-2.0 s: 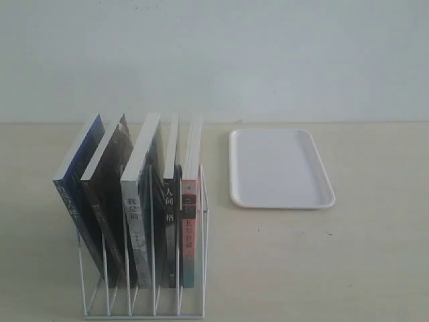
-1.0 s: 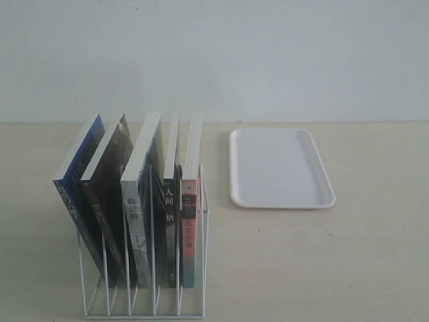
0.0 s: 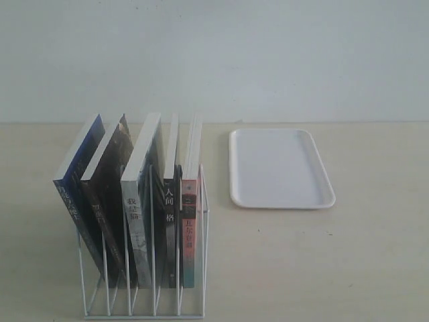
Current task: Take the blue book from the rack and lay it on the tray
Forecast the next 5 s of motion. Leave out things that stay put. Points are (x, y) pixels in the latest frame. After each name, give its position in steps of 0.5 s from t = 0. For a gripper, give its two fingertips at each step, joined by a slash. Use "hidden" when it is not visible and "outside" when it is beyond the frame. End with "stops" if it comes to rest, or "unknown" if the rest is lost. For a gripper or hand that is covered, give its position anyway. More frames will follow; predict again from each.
pink and teal book: (192, 200) (192, 200) (192, 200) (192, 200) (192, 200) (192, 200) (192, 200) (193, 200) (195, 199) (195, 194) (194, 180)
robot's right gripper: outside (427, 208)/(427, 208) (299, 282)/(299, 282) (210, 246)/(210, 246) (193, 170)/(194, 170) (163, 129)/(193, 123) (168, 136)/(204, 135) (175, 140)/(208, 138) (180, 147)/(197, 145) (181, 139)/(197, 139) (178, 107)/(195, 107)

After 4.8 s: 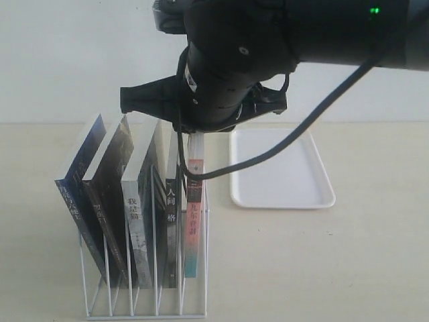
pink and teal book: (194, 186) (194, 171) (193, 165) (194, 195) (193, 206) (193, 211) stops
grey-spined book: (145, 200) (145, 200) (145, 200) (145, 200) (143, 200) (144, 200) (145, 200) (145, 200) (145, 200) (147, 199) (149, 183)
robot's right gripper: (182, 126)/(199, 126) (171, 86)/(190, 85) (177, 100)/(195, 99) (178, 129)/(195, 128) (173, 147)/(190, 145) (152, 81)/(192, 82) (117, 124)/(157, 122) (108, 140)/(146, 138) (115, 149)/(151, 146) (123, 155)/(143, 153) (126, 150)/(144, 149)

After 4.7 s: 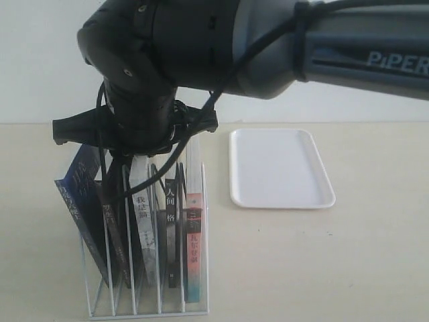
grey-spined book: (147, 199) (150, 173) (152, 147) (154, 136) (156, 130) (151, 157) (147, 183) (145, 205) stops
robot's right gripper: (125, 155)/(142, 153) (127, 124)/(145, 123) (135, 74)/(156, 76) (141, 53)/(163, 56) (141, 51)/(163, 54) (125, 117)/(145, 117) (121, 146)/(142, 144) (108, 140)/(144, 138) (110, 52)/(157, 53) (14, 57)/(70, 59) (30, 107)/(76, 99)

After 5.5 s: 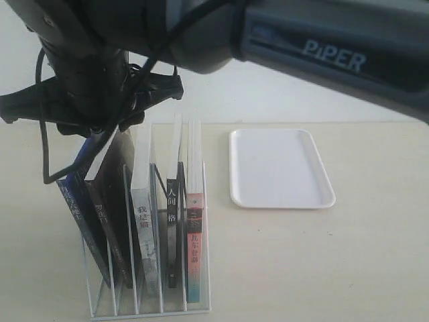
blue book: (95, 197) (95, 197) (95, 197) (95, 197) (97, 197) (99, 197) (104, 195) (102, 177) (88, 138) (112, 87) (185, 34)
robot's right gripper: (77, 132)/(113, 127) (43, 128)/(82, 125) (46, 144)/(83, 140) (56, 157)/(91, 152) (60, 152)/(95, 148) (62, 156)/(96, 151) (76, 153)/(87, 151) (75, 129)/(87, 127) (58, 62)/(72, 62) outside outside

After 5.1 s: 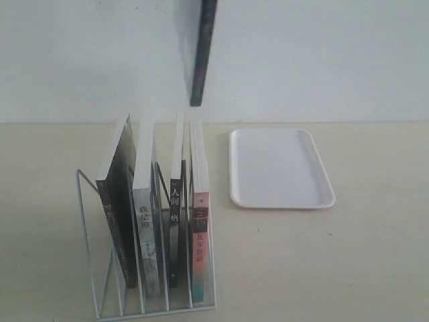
blue book: (199, 23) (346, 18) (353, 41) (326, 72) (298, 103) (285, 119) (280, 128) (277, 135) (274, 140) (272, 140) (271, 143)
robot's right gripper: outside outside outside outside (281, 84)/(285, 76) (257, 85)/(259, 78) (259, 117)/(261, 110) (257, 131)/(258, 124) (267, 147)/(266, 140) (255, 148)/(254, 141) (254, 160)/(253, 139)

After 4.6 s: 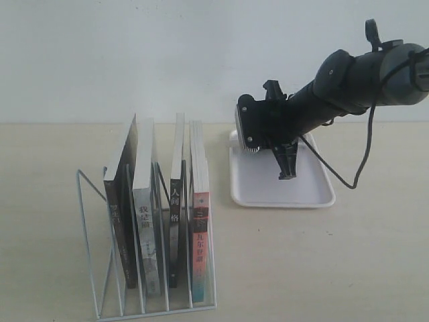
blue book: (272, 140) (271, 144) (269, 153) (269, 166) stops
robot's right gripper: (255, 148)/(253, 141) (254, 161)/(253, 139) (255, 157)/(256, 135) (271, 148)/(274, 125) (299, 181)/(302, 178) (299, 215)/(299, 215) (300, 212)/(301, 212) (313, 197)/(313, 197) (423, 221)/(423, 221) outside outside

